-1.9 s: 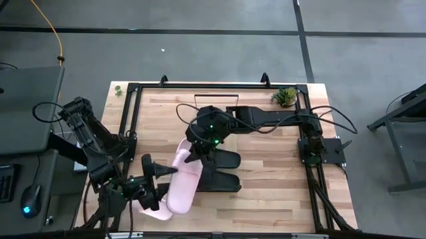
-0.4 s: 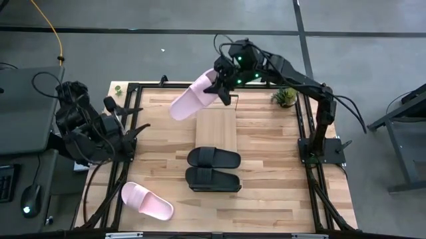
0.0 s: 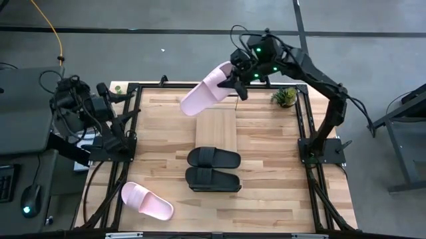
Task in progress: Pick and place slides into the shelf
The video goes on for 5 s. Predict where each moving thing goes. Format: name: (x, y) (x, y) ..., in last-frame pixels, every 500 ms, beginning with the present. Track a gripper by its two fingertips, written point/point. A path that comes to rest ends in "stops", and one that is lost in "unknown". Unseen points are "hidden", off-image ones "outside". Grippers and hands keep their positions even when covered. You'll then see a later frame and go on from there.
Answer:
pink slide sandal: (209, 88) (230, 84) (252, 84) (243, 92) (234, 101) (234, 104) (234, 106) (232, 107) (226, 112) (221, 118) (217, 126)
robot's left gripper: (136, 96)/(141, 109) (135, 96)/(141, 108) (134, 93)/(140, 106) (134, 94)/(140, 106) (140, 104)/(145, 115) (152, 123)/(155, 135) (166, 131)/(168, 142) (172, 120)/(175, 128) (171, 113)/(175, 122) stops
robot's right gripper: (218, 85)/(218, 85) (238, 83)/(238, 83) (260, 84)/(260, 84) (252, 95)/(252, 95) (245, 101)/(245, 101) (244, 104)/(244, 104) (244, 105)/(244, 105) (243, 106)/(243, 106) (238, 109)/(238, 109) (227, 118)/(227, 118) (224, 126)/(224, 126)

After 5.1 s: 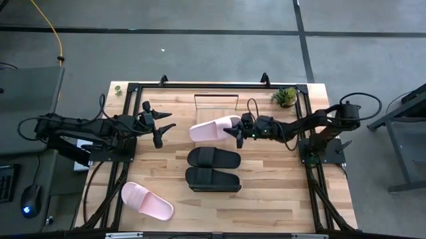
pink slide sandal: (216, 128) (216, 131) (215, 135) (216, 137) (215, 137) (215, 137) (216, 136) stops
robot's right gripper: (224, 128)/(224, 128) (223, 132)/(223, 132) (223, 137)/(223, 137) (224, 139)/(224, 139) (224, 142)/(224, 141) (223, 145)/(224, 142) (225, 144)/(226, 141) (232, 141)/(234, 138) (234, 142)/(237, 139) (236, 131)/(239, 128) (237, 121)/(240, 118)

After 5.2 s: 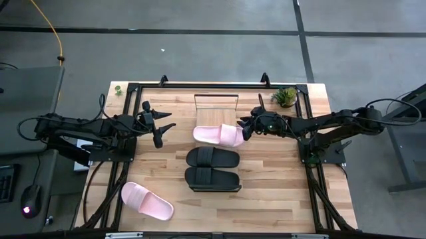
robot's left gripper: (172, 114)/(175, 123) (172, 114)/(175, 123) (172, 114)/(175, 123) (172, 114)/(175, 123) (172, 114)/(175, 122) (172, 114)/(175, 123) (172, 116)/(175, 124) (170, 124)/(172, 132) (164, 131)/(164, 138) (165, 138)/(164, 145) (175, 158)/(172, 167)
robot's right gripper: (237, 121)/(240, 118) (231, 122)/(234, 119) (230, 125)/(232, 123) (228, 132)/(230, 130) (228, 133)/(230, 131) (227, 125)/(228, 122) (226, 119)/(227, 116) (226, 122)/(225, 119) (226, 133)/(224, 129) (225, 135)/(224, 131) (217, 141)/(216, 137)

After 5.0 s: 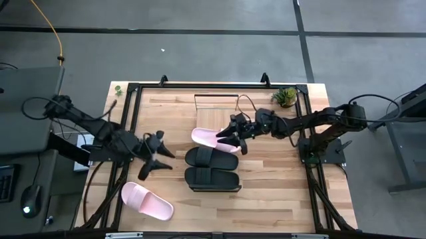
robot's left gripper: (175, 158)/(172, 167) (174, 164)/(173, 174) (174, 168)/(176, 178) (173, 171)/(177, 180) (163, 175)/(168, 183) (151, 184)/(158, 192) (150, 190)/(155, 198) (158, 196)/(161, 205) (156, 207)/(159, 217) (144, 201)/(149, 209) (138, 198)/(143, 205)

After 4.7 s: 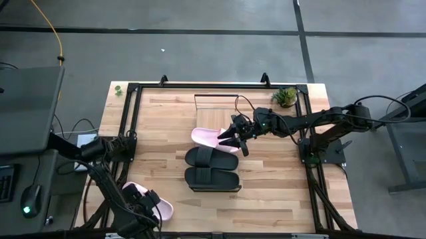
pink slide sandal: (147, 201) (147, 201) (147, 201) (147, 201) (147, 201) (147, 201) (150, 200) (153, 199) (155, 198) (159, 195) (167, 186)
robot's left gripper: (140, 198)/(145, 206) (140, 197)/(145, 204) (135, 193)/(141, 200) (134, 192)/(140, 198) (137, 195)/(137, 195) (138, 194)/(138, 195) (140, 191)/(140, 191) (147, 190)/(147, 190) (153, 184)/(153, 185) (158, 178)/(158, 178) (172, 172)/(172, 172)

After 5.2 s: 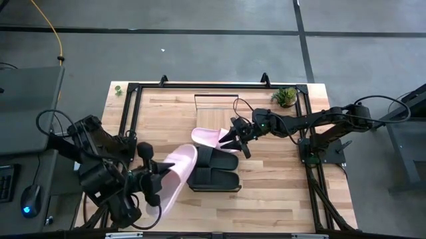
pink slide sandal: (171, 182) (172, 173) (178, 158) (189, 157) (193, 162) (198, 159) (200, 157) (200, 156) (199, 151) (198, 132) (202, 109)
robot's left gripper: (174, 165)/(174, 165) (175, 162)/(175, 162) (181, 151)/(181, 151) (193, 154)/(193, 154) (195, 157)/(195, 157) (200, 156)/(200, 156) (201, 154)/(201, 154) (202, 153)/(202, 154) (202, 147)/(200, 153) (181, 121)/(184, 134) (164, 108)/(168, 120)
robot's right gripper: (220, 147)/(219, 142) (219, 145)/(218, 141) (221, 143)/(218, 139) (215, 137)/(212, 131) (214, 139)/(211, 133) (214, 144)/(211, 138) (213, 147)/(211, 141) (212, 143)/(212, 142) (212, 139)/(211, 139) (211, 119)/(211, 118) (219, 99)/(219, 98)

